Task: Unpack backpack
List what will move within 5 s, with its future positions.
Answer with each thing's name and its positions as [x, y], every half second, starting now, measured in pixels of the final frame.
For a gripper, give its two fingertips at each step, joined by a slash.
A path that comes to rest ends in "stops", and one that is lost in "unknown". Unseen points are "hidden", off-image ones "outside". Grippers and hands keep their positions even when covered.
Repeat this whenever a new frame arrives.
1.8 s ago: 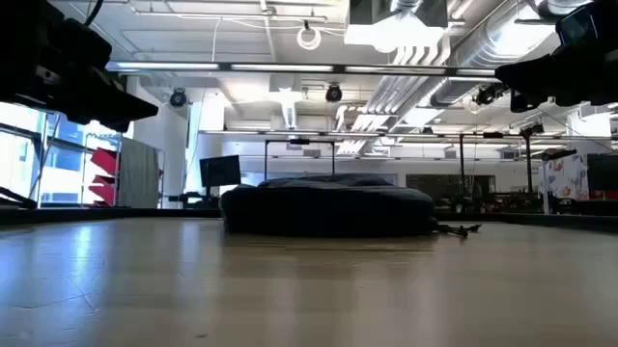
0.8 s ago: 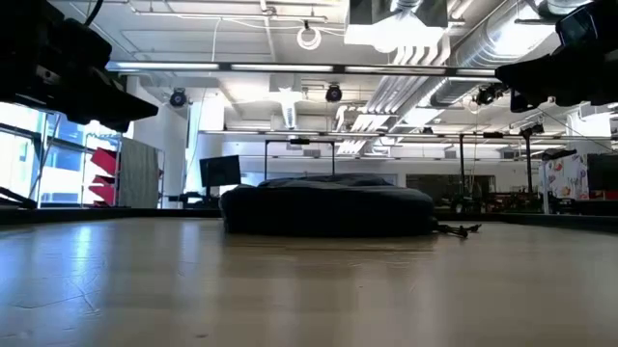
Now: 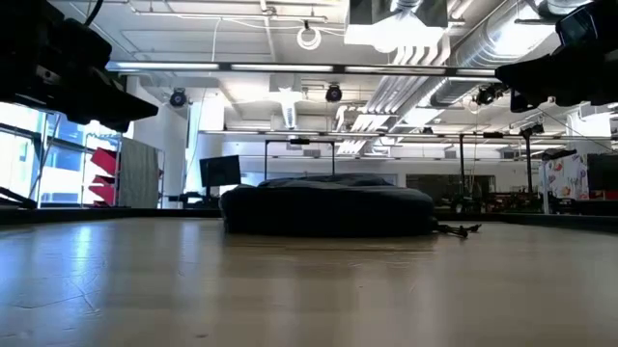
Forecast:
black backpack: [327, 206] [327, 206] [327, 206] [327, 206] [327, 206] [330, 206] [335, 206] [341, 206] [321, 198] [300, 189] [280, 180]
robot's left gripper: [157, 113]/[157, 113] [157, 113]/[157, 113] [157, 113]/[157, 113] [160, 115]/[160, 115] [161, 115]/[161, 115] [161, 115]/[161, 115] [161, 115]/[161, 115] [168, 77]/[168, 77] [157, 4]/[157, 4] [159, 11]/[159, 11] [173, 74]/[173, 74]
robot's right gripper: [494, 77]/[494, 77] [494, 77]/[494, 77] [495, 1]/[495, 1] [446, 3]/[445, 3] [375, 21]/[375, 21] [324, 114]/[323, 121] [319, 221]/[317, 217] [337, 206]/[338, 207] outside [292, 26]/[292, 26] [400, 178]/[400, 178]

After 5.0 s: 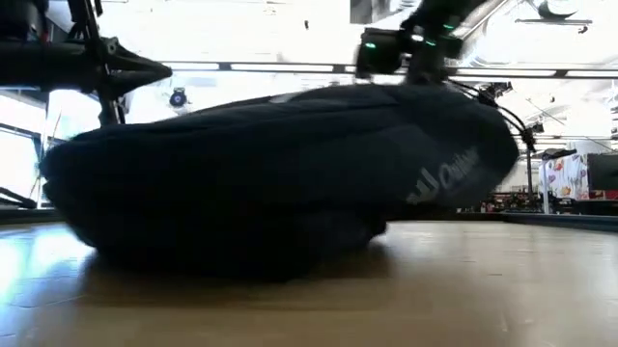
black backpack: [280, 180] [303, 183] [326, 186] [318, 175] [313, 169] [326, 174] [343, 183] [346, 191] [351, 200] [357, 193] [365, 193]
robot's left gripper: [173, 74]/[173, 74] [157, 88]/[157, 88] [149, 176]/[149, 176] [217, 223]/[217, 223] [247, 149]/[247, 149] outside outside [404, 139]/[435, 87] [390, 220]/[422, 190] [402, 202]/[411, 195] [354, 208]/[354, 208]
robot's right gripper: [400, 178]/[400, 178] [424, 183]/[424, 183] [409, 179]/[409, 179] [414, 176]/[414, 176] [438, 189]/[438, 189] [478, 124]/[478, 139] [601, 27]/[525, 65] [532, 163]/[476, 167] [480, 202]/[479, 202] [453, 140]/[453, 140] [503, 174]/[503, 174]

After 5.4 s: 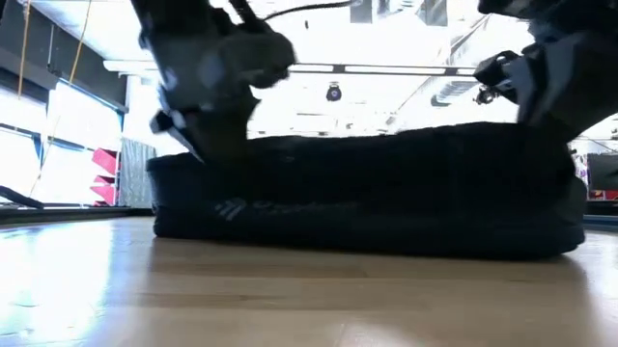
black backpack: [372, 193] [388, 196] [379, 184] [381, 183] [382, 190] [386, 195] [392, 196] [397, 196] [413, 198] [430, 200] [423, 198]
robot's left gripper: [240, 194]/[240, 194] [229, 110]/[229, 110] [278, 96]/[278, 96] [330, 74]/[330, 74] [307, 93]/[307, 93] [213, 164]/[213, 164] [311, 193]/[321, 187] [331, 209]/[335, 207] [256, 217]/[256, 217] [155, 221]/[155, 221] [343, 215]/[353, 210]
robot's right gripper: [525, 168]/[525, 168] [577, 225]/[577, 225] [574, 134]/[547, 135] [442, 3]/[401, 31] [383, 174]/[365, 170] [406, 201]/[405, 201] [403, 191]/[403, 191] [404, 180]/[404, 180] [431, 187]/[431, 187] [456, 199]/[456, 199] [433, 184]/[433, 184]

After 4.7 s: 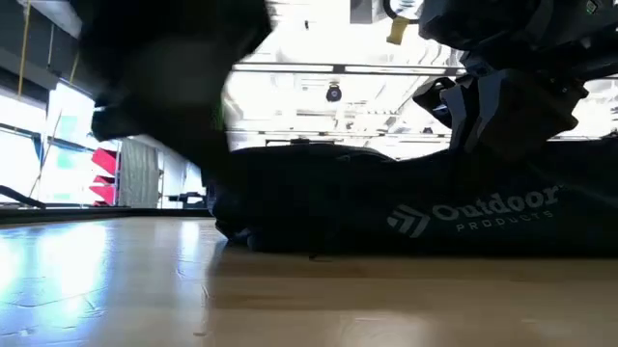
black backpack: [428, 200] [419, 198] [420, 197] [422, 197] [426, 197] [432, 197] [434, 197] [418, 197] [273, 194] [232, 186] [232, 186]
robot's left gripper: [244, 195]/[244, 195] [333, 211]/[358, 197] [302, 207]/[330, 195] [301, 172]/[321, 163] [323, 191]/[338, 186] [333, 193]/[353, 185] [292, 215]/[292, 215] [161, 187]/[161, 187] [152, 130]/[152, 130] [230, 122]/[230, 122] [260, 112]/[260, 112]
robot's right gripper: [447, 193]/[447, 193] [434, 183]/[434, 183] [431, 181]/[431, 181] [431, 180]/[431, 180] [431, 180]/[431, 180] [429, 178]/[429, 178] [436, 181]/[436, 181] [457, 194]/[457, 194] [382, 191]/[382, 191] [408, 128]/[382, 126] [325, 155]/[295, 134]

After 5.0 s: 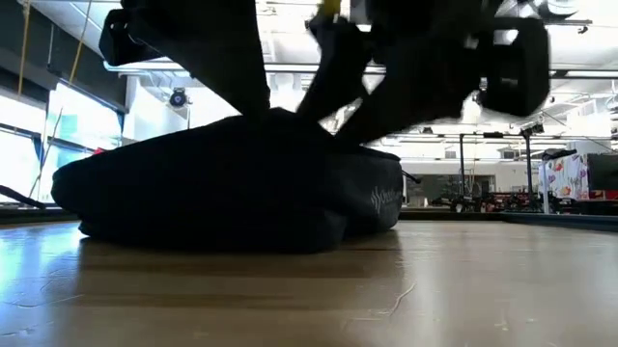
black backpack: [232, 186] [246, 192] [270, 193] [311, 184] [337, 180] [348, 180] [359, 180] [359, 187] [360, 186] [372, 170] [377, 151]
robot's left gripper: [260, 112]/[260, 112] [183, 144]/[183, 144] [43, 176]/[43, 176] [166, 73]/[166, 73] [326, 67]/[326, 67] [367, 54]/[367, 54] [367, 53]/[367, 53] [377, 49]/[377, 49] [277, 106]/[277, 106] [154, 135]/[154, 135] [143, 143]/[143, 143]
robot's right gripper: [325, 155]/[295, 134] [332, 187]/[331, 187] [428, 186]/[428, 186] [461, 181]/[461, 181] [475, 57]/[447, 71] [479, 92]/[429, 95] outside/[480, 32] [396, 150]/[363, 146] [417, 180]/[416, 179] [535, 147]/[535, 147] [530, 107]/[530, 107]

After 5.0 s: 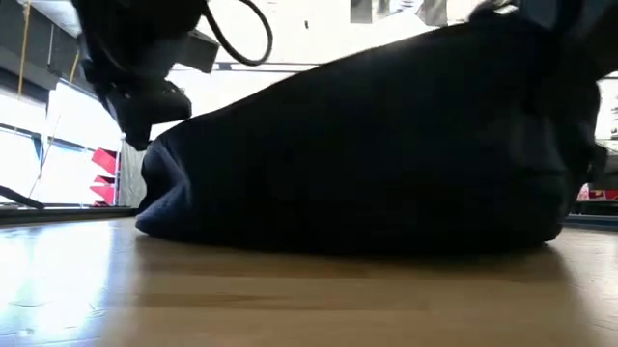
black backpack: [377, 151] [332, 156] [325, 162] [321, 165] [321, 152] [319, 154] [321, 164] [328, 170] [340, 174] [343, 178] [343, 179]
robot's left gripper: [143, 143]/[143, 143] [155, 111]/[157, 112] [141, 86]/[146, 84] [263, 9]/outside outside [266, 36]/[274, 35] [217, 76]/[222, 80] [218, 75]/[221, 80] [250, 113]/[253, 116] [234, 164]/[239, 166] [277, 151]/[282, 151]
robot's right gripper: [530, 107]/[530, 107] [366, 61]/[349, 68] [472, 83]/[419, 86] [453, 137]/[450, 137] [355, 48]/[355, 48] [315, 50]/[315, 50] [298, 79]/[298, 79] [306, 107]/[306, 107] [316, 108]/[323, 112] [329, 98]/[340, 103] [351, 110]/[364, 114]

